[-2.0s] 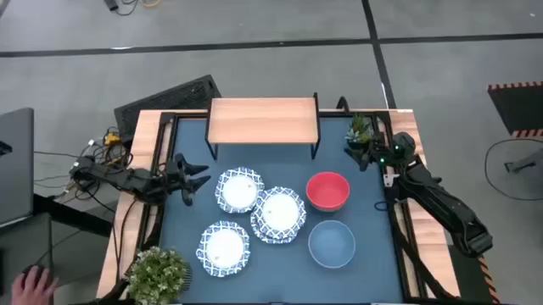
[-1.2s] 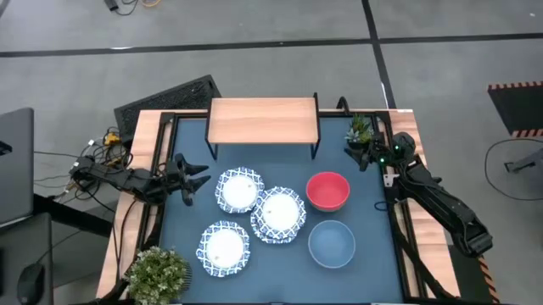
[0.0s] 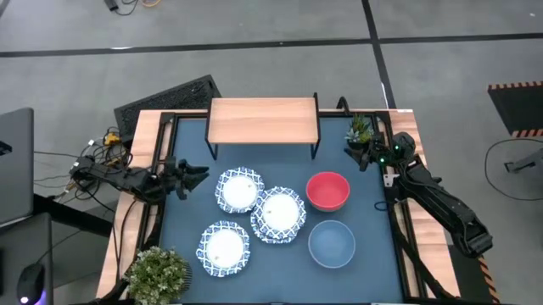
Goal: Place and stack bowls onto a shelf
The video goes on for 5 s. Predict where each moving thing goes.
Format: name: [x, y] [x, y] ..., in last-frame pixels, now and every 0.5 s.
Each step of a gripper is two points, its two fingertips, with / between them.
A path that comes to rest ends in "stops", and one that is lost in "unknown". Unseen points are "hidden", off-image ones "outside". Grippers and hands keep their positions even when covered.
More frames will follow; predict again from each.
blue and white patterned paper bowl: [239, 190] [239, 190] [239, 190] [239, 190] [239, 190] [239, 190] [239, 190] [239, 190] [240, 191] [238, 187] [241, 147]
robot's left gripper: [209, 170]/[209, 175] [206, 161]/[203, 168] [207, 155]/[204, 162] [215, 180]/[214, 186] [194, 171]/[199, 176] [194, 173]/[202, 176] [216, 178]/[224, 181] [221, 186]/[229, 190] [223, 191]/[224, 191] [221, 186]/[221, 186] [226, 154]/[226, 154]
robot's right gripper: [344, 150]/[348, 144] [344, 149]/[348, 144] [344, 149]/[345, 148] [372, 139]/[359, 134] [349, 145]/[346, 137] [333, 146]/[339, 139] [338, 149]/[345, 141] [340, 144]/[348, 137] [342, 137]/[352, 131] stops

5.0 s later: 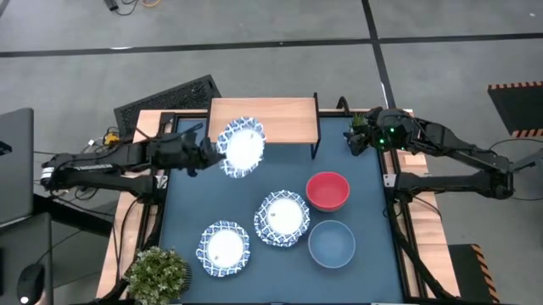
blue and white patterned paper bowl: [241, 147] [237, 126] [236, 120] [236, 115] stops
robot's left gripper: [226, 154]/[226, 154] [217, 125]/[217, 125] [224, 117]/[224, 117] [217, 113]/[218, 114] [214, 115]/[222, 116] [208, 122]/[217, 127] [252, 158]/[256, 171] [281, 172]/[280, 187] [291, 185]/[287, 198] [290, 187]/[286, 200] [287, 189]/[284, 198]
robot's right gripper: [344, 134]/[353, 128] [338, 138]/[348, 131] [337, 140]/[346, 133] [337, 140]/[346, 133] [336, 141]/[346, 135] [336, 141]/[345, 135] [336, 141]/[345, 134] [335, 143]/[344, 136] stops

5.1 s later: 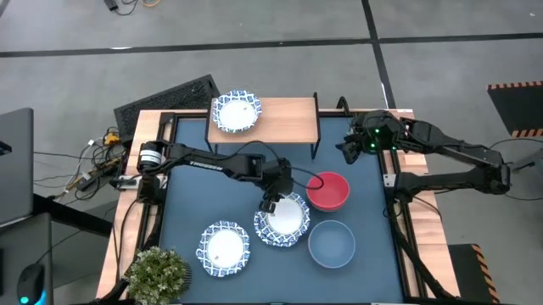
blue and white patterned paper bowl: [282, 218] [282, 214] [280, 198] [266, 151] [244, 98] [238, 89] [236, 100] [236, 107] stops
robot's left gripper: [287, 190]/[285, 196] [282, 194]/[282, 194] [280, 182]/[280, 182] [254, 128]/[254, 128] [223, 90]/[223, 90] [216, 86]/[216, 86] [220, 99]/[220, 99] [218, 105]/[218, 105] [216, 105]/[219, 105] [207, 103]/[216, 102] [217, 120]/[222, 123]

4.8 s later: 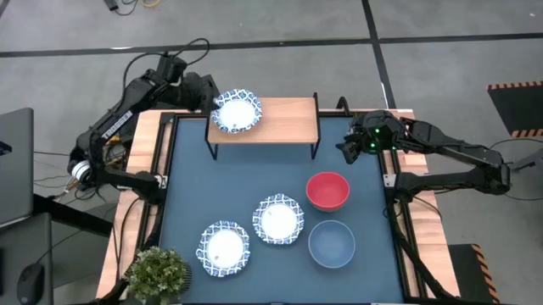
blue and white patterned paper bowl: [278, 219] [278, 219] [278, 218] [278, 218] [277, 217] [277, 217] [277, 197] [260, 129] [238, 104] stops
robot's left gripper: [214, 107]/[221, 108] [228, 140]/[232, 147] [255, 178]/[261, 187] [263, 192]/[269, 201] [264, 200]/[269, 209] [264, 204]/[264, 204] [270, 190]/[270, 190] [242, 116]/[242, 116] [217, 99]/[217, 99] [221, 103]/[221, 103] [215, 101]/[217, 101]

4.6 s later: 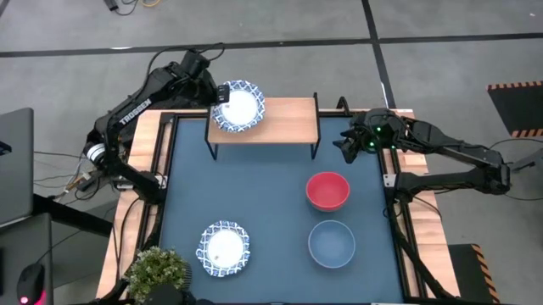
blue and white patterned paper bowl: [223, 248] [223, 248] [223, 248] [223, 248] [223, 248] [223, 248] [229, 248] [235, 247] [242, 208] [250, 145] [253, 87]
robot's left gripper: [220, 102]/[220, 102] [214, 101]/[217, 101] [204, 104]/[214, 105] [210, 147]/[217, 152] [225, 196]/[227, 206] [221, 212]/[223, 221] [218, 218]/[220, 226] [221, 227]/[221, 227] [242, 221]/[242, 221] [248, 143]/[248, 143] [227, 88]/[227, 88]

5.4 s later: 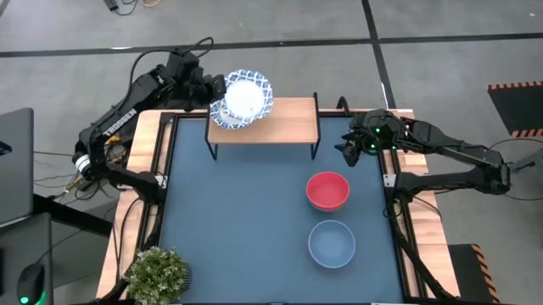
blue and white patterned paper bowl: [245, 95] [232, 101] stops
robot's left gripper: [224, 96]/[224, 96] [211, 99]/[211, 99] [209, 100]/[210, 99] [208, 105]/[216, 104] [201, 98]/[210, 97] [206, 88]/[206, 88] [208, 100]/[208, 100] [211, 92]/[211, 92] [212, 95]/[213, 95] [260, 111]/[260, 112] [307, 164]/[307, 171]
robot's right gripper: [335, 147]/[342, 138] [335, 147]/[342, 138] [335, 147]/[342, 138] [335, 147]/[342, 138] [335, 147]/[342, 139] [335, 147]/[342, 139] [335, 147]/[342, 138] [337, 152]/[345, 143] [336, 176]/[345, 168] [338, 176]/[347, 169] [344, 171]/[353, 165]

